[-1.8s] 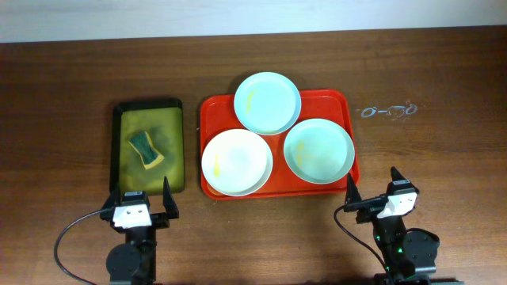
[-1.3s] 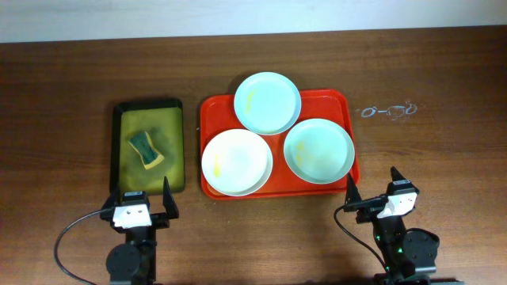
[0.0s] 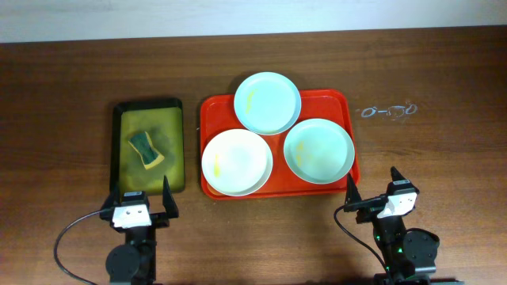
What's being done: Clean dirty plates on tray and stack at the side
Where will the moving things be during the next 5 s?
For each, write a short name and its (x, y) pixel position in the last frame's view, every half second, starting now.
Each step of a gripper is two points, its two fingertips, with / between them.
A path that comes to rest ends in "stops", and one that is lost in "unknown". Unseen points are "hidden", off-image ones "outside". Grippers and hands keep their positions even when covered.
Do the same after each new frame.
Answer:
green and yellow sponge: (146, 150) (146, 150) (146, 150) (146, 150) (146, 150) (141, 152) (129, 156) (129, 157) (130, 155) (133, 134) (162, 122)
robot's left gripper: (118, 182)/(164, 177) (124, 156)/(178, 169) (109, 117)/(149, 100) (130, 146)/(157, 131) (139, 154)/(157, 143) (136, 130)/(136, 130) (123, 152)/(157, 133) (112, 151)/(143, 133) (123, 162)/(148, 148) (137, 150)/(137, 150) (150, 152)/(150, 152)

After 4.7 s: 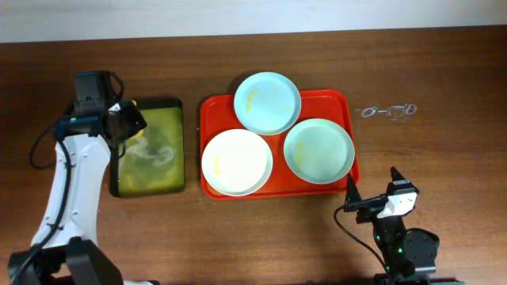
green and yellow sponge: (133, 120) (182, 122) (235, 154) (246, 162) (246, 162) (246, 162) (246, 162) (245, 161) stops
robot's left gripper: (129, 124)/(129, 124) (162, 121)/(162, 121) (235, 162)/(242, 161) (153, 129)/(191, 110) (134, 138)/(171, 116) (134, 139)/(171, 117) (134, 140)/(171, 117) (135, 139)/(171, 117) (200, 147)/(217, 140) (238, 163)/(251, 160) (234, 160)/(242, 159)
robot's right gripper: (349, 173)/(390, 167) (349, 173)/(390, 167) (349, 173)/(390, 167) (349, 173)/(391, 167) (366, 186)/(418, 161) (296, 110)/(317, 95) (260, 132)/(277, 130) (263, 149)/(272, 148) (268, 150)/(268, 150) stops

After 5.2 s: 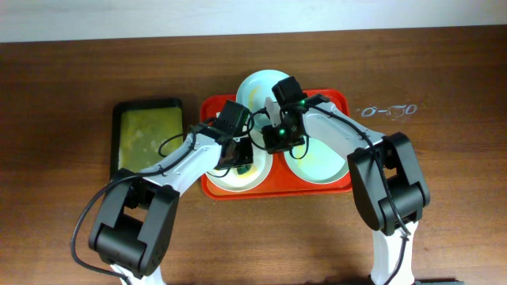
green and yellow sponge: (242, 158) (238, 153) (234, 149) (228, 148) (220, 156) (188, 156) (136, 146) (117, 143) (119, 143) (120, 144) (123, 144)
white plate: (237, 158) (237, 158) (237, 158) (236, 158) (235, 158) (241, 146) (251, 126) (281, 117) (325, 116) (368, 115) (387, 116)
robot's left gripper: (241, 159)/(242, 159) (206, 155)/(206, 155) (235, 147)/(235, 147) (204, 153)/(204, 153) (234, 159)/(234, 159) (181, 132)/(181, 132) (102, 138)/(102, 138) (99, 139)/(99, 139) (99, 139)/(99, 139) (108, 141)/(108, 141) (110, 139)/(110, 139)
robot's right gripper: (267, 149)/(267, 149) (267, 149)/(267, 149) (266, 147)/(266, 147) (265, 147)/(266, 147) (266, 148)/(266, 148) (275, 134)/(275, 134) (245, 99)/(245, 99) (240, 114)/(240, 114) (299, 87)/(299, 87) (430, 120)/(430, 120) (417, 78)/(425, 83)

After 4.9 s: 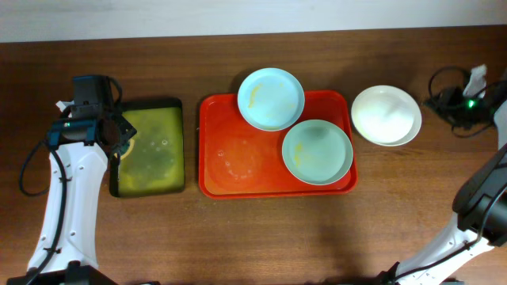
green and yellow sponge: (122, 144) (125, 145) (125, 145) (155, 136) (159, 129) (182, 130) (222, 135) (222, 138) (223, 142) (194, 145) (135, 136)
light blue plate: (271, 99) (271, 99) (269, 101) (246, 136) (239, 143) (237, 142) (236, 142) (234, 143) (233, 143) (239, 138) (261, 121)
robot's left gripper: (110, 139)/(110, 139) (112, 140)/(112, 140) (113, 139)/(113, 139) (150, 124)/(150, 124) (152, 149)/(152, 149) (199, 119)/(199, 119) (230, 133)/(230, 133) (202, 134)/(202, 134) (230, 150)/(230, 150) (200, 139)/(200, 139) (126, 129)/(126, 129)
robot's right gripper: (426, 100)/(434, 106) (297, 87)/(312, 83) (296, 96)/(299, 95) (272, 130)/(273, 130) (269, 132)/(270, 132) (264, 130)/(265, 130) (265, 131)/(265, 131) (263, 131)/(264, 131) (263, 131)/(264, 131) (264, 132)/(264, 132) (268, 94)/(268, 93)

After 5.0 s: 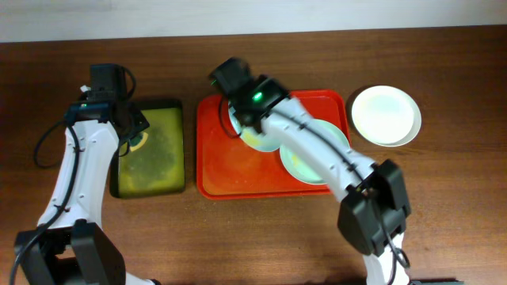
light blue plate: (261, 121) (254, 105) (272, 103) (358, 112) (387, 115) stops
pale green plate: (315, 152) (315, 152) (315, 152) (315, 152) (315, 152) (316, 152) (316, 151) (316, 151) (310, 151) (302, 150) (300, 150)
red tray: (275, 144) (275, 144) (275, 144) (275, 144) (275, 144) (275, 144) (275, 144) (275, 144) (269, 144) (261, 145) (261, 145)
robot's right gripper: (268, 94)/(268, 93) (243, 87)/(243, 87) (295, 75)/(295, 74) (417, 97)/(418, 97) (331, 112)/(347, 109) (324, 146)/(344, 138) (328, 140)/(350, 132) (332, 146)/(350, 140) (337, 152)/(349, 149) (327, 148)/(336, 146) (322, 146)/(333, 144)

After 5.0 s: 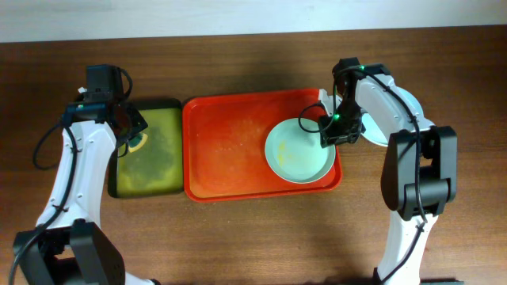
green and yellow sponge: (135, 136) (135, 136) (140, 135) (196, 134) (233, 136) (221, 133) (216, 145) (171, 121) (154, 141) (150, 154) (148, 154)
pale green plate: (300, 150) (282, 152) (257, 158) (243, 140) (234, 140) (232, 140) (232, 140) (235, 133) (234, 112) (242, 108) (249, 116)
robot's left gripper: (125, 131)/(125, 131) (126, 130)/(126, 130) (133, 130)/(133, 130) (203, 128)/(203, 128) (230, 133)/(230, 133) (207, 130)/(207, 130) (217, 148)/(217, 148) (172, 119)/(172, 119) (146, 143)/(146, 143) (141, 147)/(159, 133) (133, 144)/(163, 119)
robot's right gripper: (322, 146)/(333, 144) (297, 140)/(307, 139) (284, 144)/(285, 144) (272, 134)/(273, 134) (265, 136)/(265, 136) (264, 137)/(264, 137) (264, 137)/(264, 137) (263, 130)/(263, 130) (245, 87)/(245, 87) (245, 75)/(245, 75) (252, 79)/(253, 79)

